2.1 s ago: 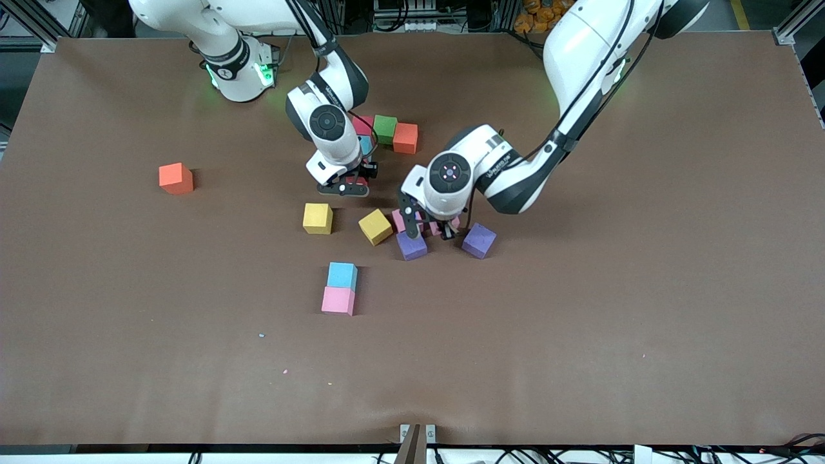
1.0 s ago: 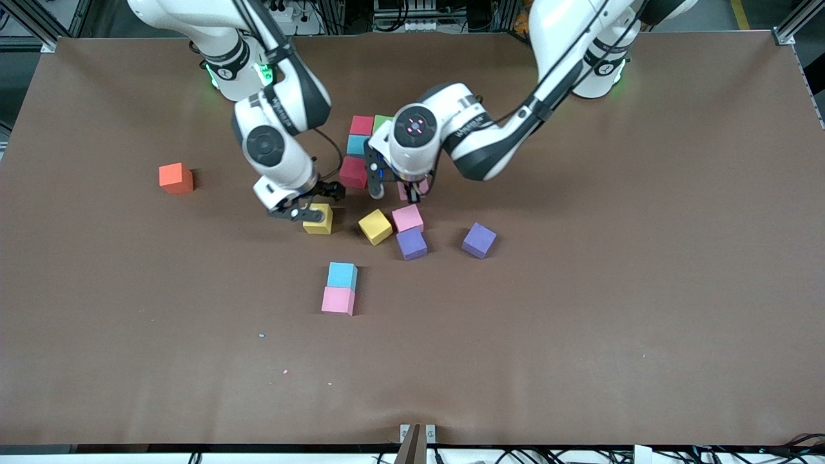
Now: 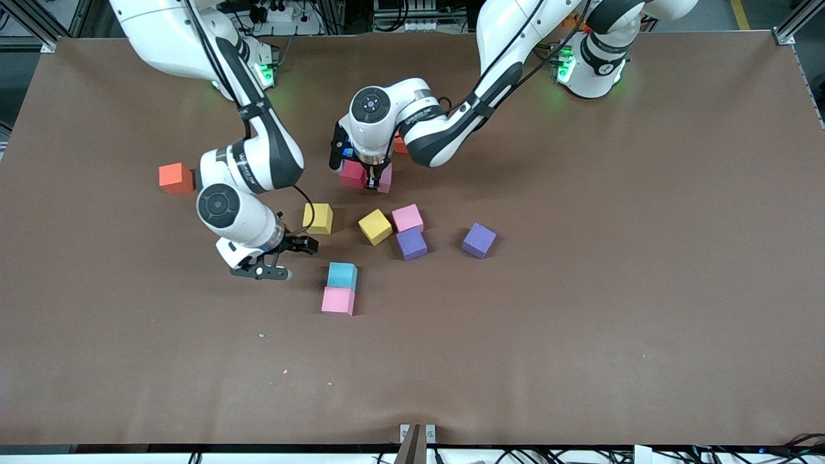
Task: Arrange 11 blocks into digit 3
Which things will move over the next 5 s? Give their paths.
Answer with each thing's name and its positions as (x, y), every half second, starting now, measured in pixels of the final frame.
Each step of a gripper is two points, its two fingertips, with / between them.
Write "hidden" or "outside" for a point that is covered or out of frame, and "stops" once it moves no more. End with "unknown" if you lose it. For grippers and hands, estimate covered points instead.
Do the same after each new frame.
yellow block: (317, 218) (317, 218) (317, 218) (317, 218) (315, 220) (310, 223) (311, 224) (329, 216) (337, 207) (345, 199) (351, 192)
robot's left gripper: (376, 167)/(374, 185) (376, 165)/(373, 182) (378, 165)/(375, 182) (375, 159)/(373, 177) (376, 160)/(375, 177) (376, 153)/(373, 182) (380, 152)/(378, 183) (403, 178)/(407, 210) (422, 197)/(429, 230) (439, 215)/(449, 247) (457, 235)/(473, 266)
robot's right gripper: (275, 248)/(310, 251) (289, 241)/(324, 242) (295, 231)/(329, 231) (297, 220)/(330, 219) (303, 218)/(323, 218) (298, 221)/(319, 221) (298, 222)/(317, 223) (321, 209)/(340, 210) (337, 196)/(356, 197) stops

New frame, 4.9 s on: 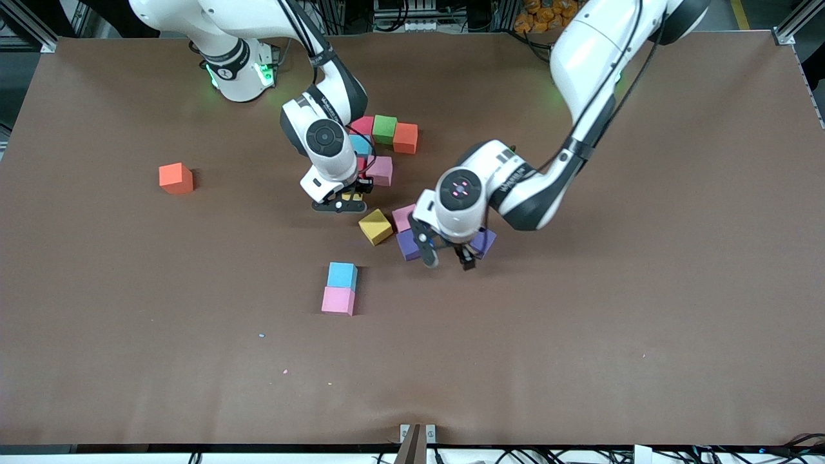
yellow block: (375, 227) (375, 227) (375, 227) (375, 227) (375, 227) (375, 227) (375, 227) (375, 228) (370, 228) (359, 224) (355, 221)
purple block: (480, 240) hidden (480, 240) (480, 240) (478, 240) (469, 239) (460, 236) stops
robot's left gripper: (450, 228)/(463, 260) (458, 244)/(486, 266) (460, 236)/(489, 253) (465, 232)/(495, 249) (467, 232)/(489, 245) (459, 229)/(476, 242) (453, 227)/(469, 241) stops
robot's right gripper: (340, 194)/(358, 194) (342, 192)/(360, 193) (337, 191)/(366, 192) (330, 205)/(363, 210) (332, 210)/(360, 229) (358, 210)/(382, 233) (360, 212)/(382, 235) (363, 217)/(384, 239) (361, 224)/(378, 234) (349, 225)/(368, 228) (343, 225)/(362, 226)

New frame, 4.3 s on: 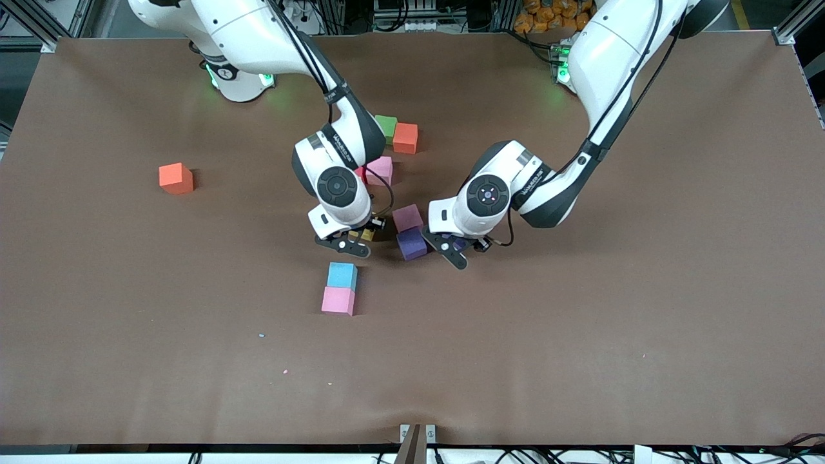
purple block: (460, 236) (459, 235) (458, 235) (456, 235) (448, 226) (439, 218) (428, 208) (413, 183) (405, 170) stops
robot's left gripper: (452, 228)/(467, 242) (452, 228)/(467, 242) (452, 228)/(467, 242) (451, 228)/(465, 243) (445, 214)/(453, 233) (444, 201)/(448, 222) (438, 194)/(441, 215) (418, 170)/(419, 190) (406, 156)/(404, 175) (407, 163)/(405, 182) (404, 156)/(403, 174)
robot's right gripper: (353, 223)/(371, 228) (347, 226)/(366, 227) (338, 222)/(357, 222) (338, 222)/(356, 222) (338, 222)/(356, 222) (334, 218)/(361, 217) (317, 216)/(352, 215) (283, 222)/(318, 220) (262, 225)/(298, 222) stops

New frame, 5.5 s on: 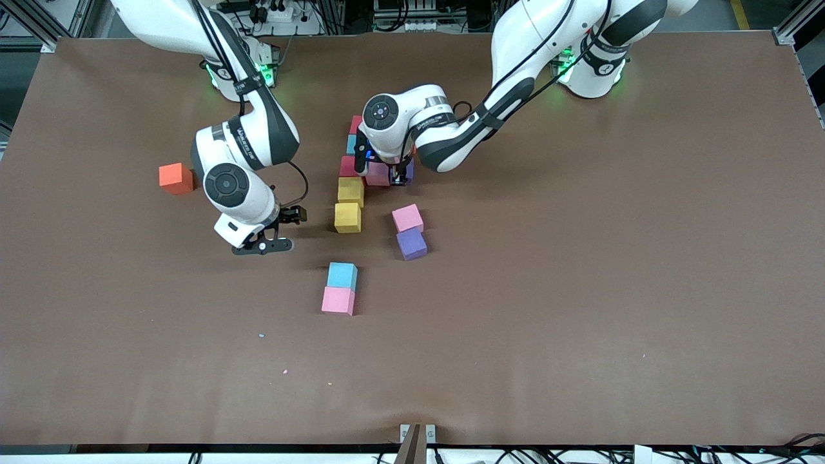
robot's left gripper: (403, 161)/(402, 179) (402, 161)/(401, 178) (402, 161)/(401, 178) (402, 161)/(401, 178) (400, 159)/(398, 189) (401, 148)/(400, 179) (414, 164)/(418, 197) (408, 186)/(421, 216) (402, 199)/(416, 228) stops
robot's right gripper: (260, 224)/(296, 221) (260, 224)/(296, 221) (260, 224)/(296, 221) (256, 226)/(292, 222) (246, 228)/(282, 223) (237, 230)/(274, 224) (185, 234)/(226, 228) (130, 223)/(176, 219) (66, 202)/(118, 196) (32, 187)/(87, 181) (24, 188)/(79, 183)

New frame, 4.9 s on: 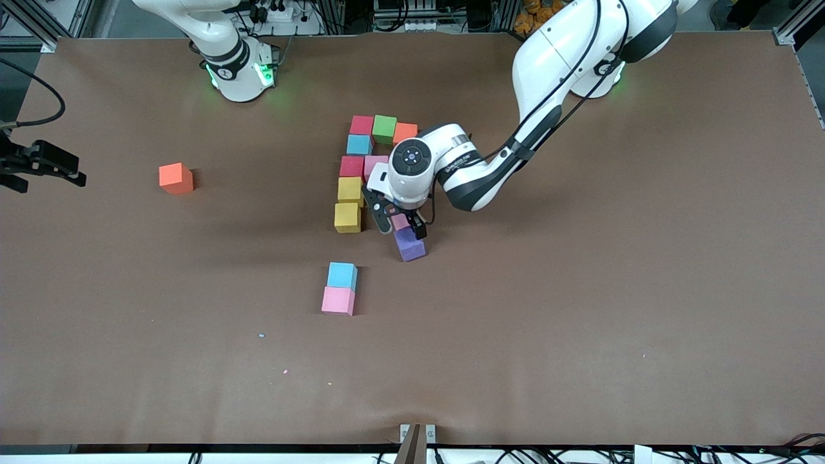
pink block: (404, 220) (402, 220) (401, 220) (396, 220) (389, 221) (379, 221) (376, 222) stops
robot's left gripper: (399, 199)/(413, 228) (397, 203)/(412, 231) (401, 209)/(410, 230) (397, 206)/(406, 226) (387, 210)/(393, 230) (379, 209)/(381, 226) (375, 210)/(378, 229) (374, 211)/(377, 235) (370, 209)/(373, 233) (368, 209)/(369, 233) (367, 211)/(366, 236)
robot's right gripper: (28, 187)/(82, 181) (17, 187)/(72, 182) (11, 172)/(68, 166) (14, 167)/(71, 161) (5, 172)/(64, 168) (5, 174)/(64, 169) (11, 166)/(70, 161) stops

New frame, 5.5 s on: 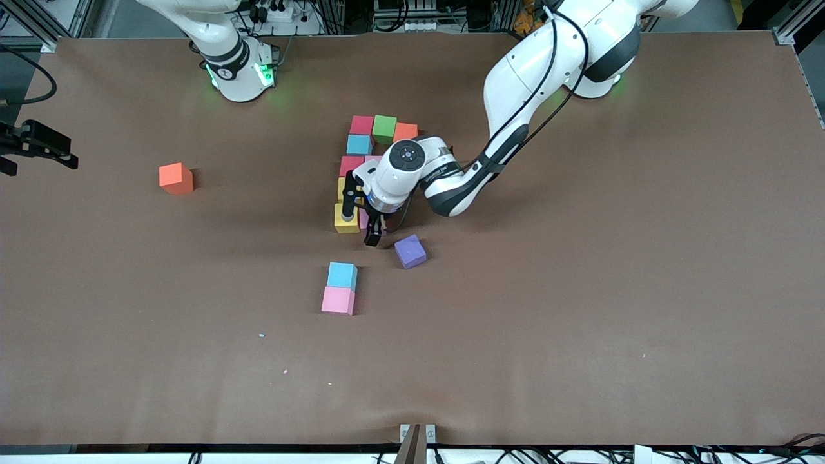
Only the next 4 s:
robot's left gripper: (368, 212)/(367, 241) (367, 210)/(365, 238) (367, 208)/(363, 237) (367, 208)/(364, 237) (365, 193)/(362, 223) (366, 180)/(365, 213) (371, 185)/(378, 217) (388, 212)/(413, 237) (405, 245)/(429, 270)

